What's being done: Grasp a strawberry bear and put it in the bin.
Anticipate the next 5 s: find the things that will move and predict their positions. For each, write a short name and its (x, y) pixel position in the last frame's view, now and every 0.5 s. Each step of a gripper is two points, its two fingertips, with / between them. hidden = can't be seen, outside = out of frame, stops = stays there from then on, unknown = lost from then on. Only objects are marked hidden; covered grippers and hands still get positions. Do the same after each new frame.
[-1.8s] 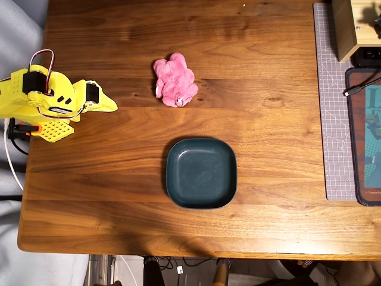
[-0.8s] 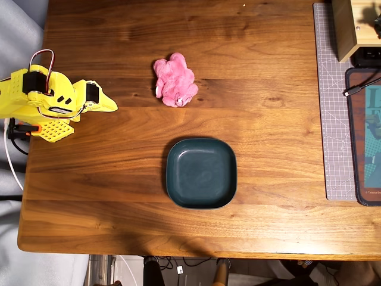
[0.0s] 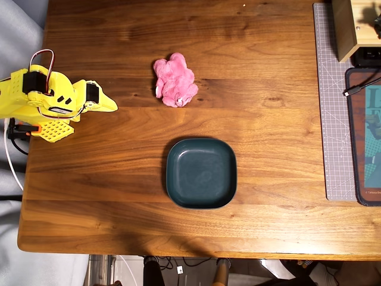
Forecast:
pink plush bear: (176, 81) (176, 81) (176, 81) (176, 81) (176, 81) (176, 81) (176, 81) (176, 81) (175, 82) (170, 85) (151, 67)
yellow robot gripper: (117, 108)/(114, 110) (117, 108)/(114, 110) (118, 108)/(115, 109) (118, 113)/(115, 114) (142, 105)/(132, 106) (171, 95)/(152, 95) (194, 85)/(166, 85) (191, 79)/(162, 83) (188, 81)/(164, 84) (179, 85)/(167, 85) (160, 66)/(151, 67)

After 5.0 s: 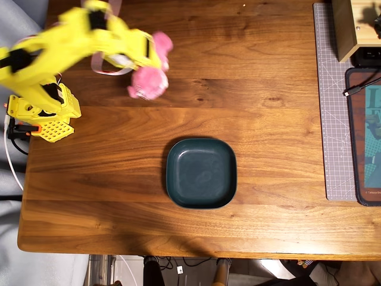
pink plush bear: (151, 67) (142, 135) (160, 140) (178, 145) (193, 150) (197, 158) (202, 167) (209, 174) (214, 175) stops
yellow robot gripper: (160, 66)/(151, 67) (148, 136)/(140, 132) (167, 140)/(158, 137) (185, 144)/(176, 141) (201, 149)/(192, 146) (205, 158)/(195, 154) (212, 168)/(197, 163) (210, 172)/(194, 165) (192, 160)/(184, 158) (158, 137)/(152, 136) (125, 114)/(121, 114)

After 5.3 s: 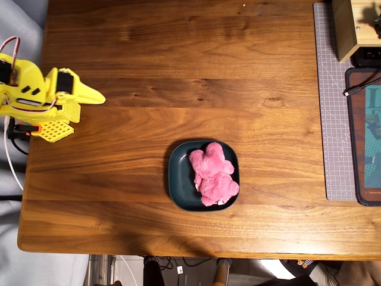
yellow robot gripper: (105, 100)/(102, 101) (118, 105)/(115, 107) stops

